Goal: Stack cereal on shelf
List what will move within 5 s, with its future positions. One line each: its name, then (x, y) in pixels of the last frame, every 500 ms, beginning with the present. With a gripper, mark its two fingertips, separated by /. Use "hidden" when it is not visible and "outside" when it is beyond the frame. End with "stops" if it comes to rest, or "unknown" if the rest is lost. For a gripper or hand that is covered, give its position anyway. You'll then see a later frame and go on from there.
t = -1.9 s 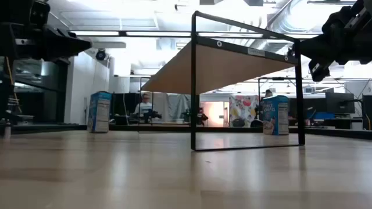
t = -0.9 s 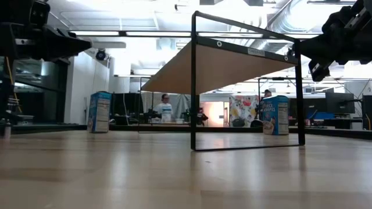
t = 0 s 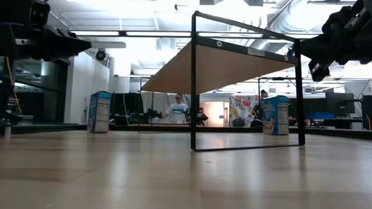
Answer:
robot's right gripper: (291, 49)/(291, 49) (291, 49)/(291, 49) (291, 49)/(291, 49) (291, 49)/(291, 49) (291, 49)/(291, 49) (291, 49)/(291, 49) (291, 49)/(291, 49) (291, 49)/(291, 49) (300, 13)/(300, 13) (267, 19)/(267, 19) (255, 44)/(259, 45)

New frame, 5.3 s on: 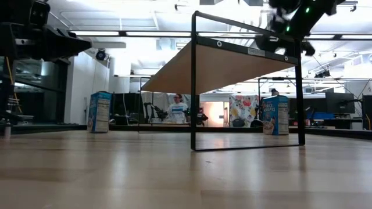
blue Rice Krispies box: (276, 116) (276, 116) (276, 116) (276, 116) (274, 111) (256, 27) (251, 11) (259, 19) (266, 25) (264, 26) (262, 25)
robot's right gripper: (262, 67)/(276, 68) (264, 90)/(280, 89) (266, 109)/(282, 107) (267, 112)/(281, 110) (269, 103)/(275, 103) (251, 18)/(254, 25) outside/(255, 5) (250, 20)/(257, 23) (256, 19)/(264, 22) (253, 21)/(261, 24) (251, 20)/(260, 24)

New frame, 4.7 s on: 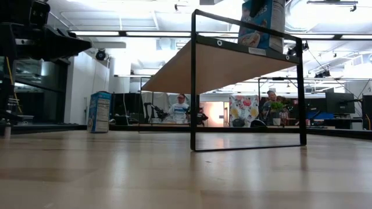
robot's right gripper: (251, 20)/(260, 24) (251, 20)/(259, 24) (251, 20)/(259, 24) (248, 19)/(261, 25) (244, 12)/(260, 21) outside outside (262, 8)/(273, 10) (257, 22)/(267, 28) (245, 19)/(251, 27) (248, 16)/(252, 24)

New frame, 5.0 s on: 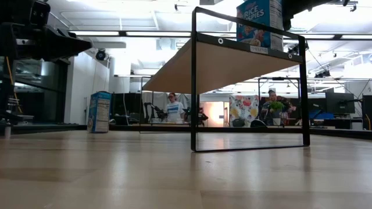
blue Rice Krispies box: (99, 112) (99, 112) (99, 112) (99, 112) (99, 112) (99, 112) (99, 112) (99, 112) (98, 112) (97, 112) (99, 101)
robot's left gripper: (92, 46)/(92, 46) (92, 46)/(92, 46) (93, 37)/(93, 37) (99, 33)/(103, 29) (99, 44)/(109, 43) (110, 64)/(100, 71) (109, 81)/(92, 85) (108, 91)/(92, 95) (109, 96)/(93, 98) (103, 105)/(87, 106) (101, 108)/(91, 108)
robot's right gripper: (248, 16)/(252, 24) (248, 17)/(252, 25) (250, 17)/(254, 24) (253, 25)/(258, 32) (252, 30)/(256, 36) (254, 34)/(258, 40) (255, 38)/(260, 44) stops

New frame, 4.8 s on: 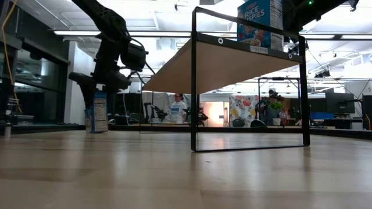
blue Rice Krispies box: (96, 112) (104, 84) (112, 57) (130, 30) (161, 16) (181, 17) (185, 18) (193, 19) (206, 21) (218, 23) (227, 24)
robot's left gripper: (103, 108)/(89, 108) (96, 105)/(90, 106) (98, 71)/(92, 73) (131, 11)/(128, 15) (166, 7)/(157, 12) (181, 3)/(171, 9) (186, 7)/(173, 15) (197, 1)/(179, 14) outside/(186, 7) outside/(194, 2) outside

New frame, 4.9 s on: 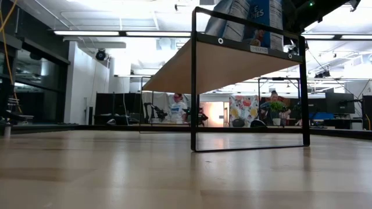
blue Rice Krispies box: (228, 24) (225, 24) (222, 23) (219, 23) (216, 22) (215, 22) (216, 22) (216, 22) (220, 22) stops
robot's left gripper: outside outside (174, 28)/(174, 28) (188, 44)/(188, 44) (192, 54)/(192, 54) (195, 54)/(195, 54) (197, 49)/(197, 49) (200, 42)/(200, 42) (202, 37)/(202, 37) (205, 29)/(205, 29) (174, 41)/(174, 41)

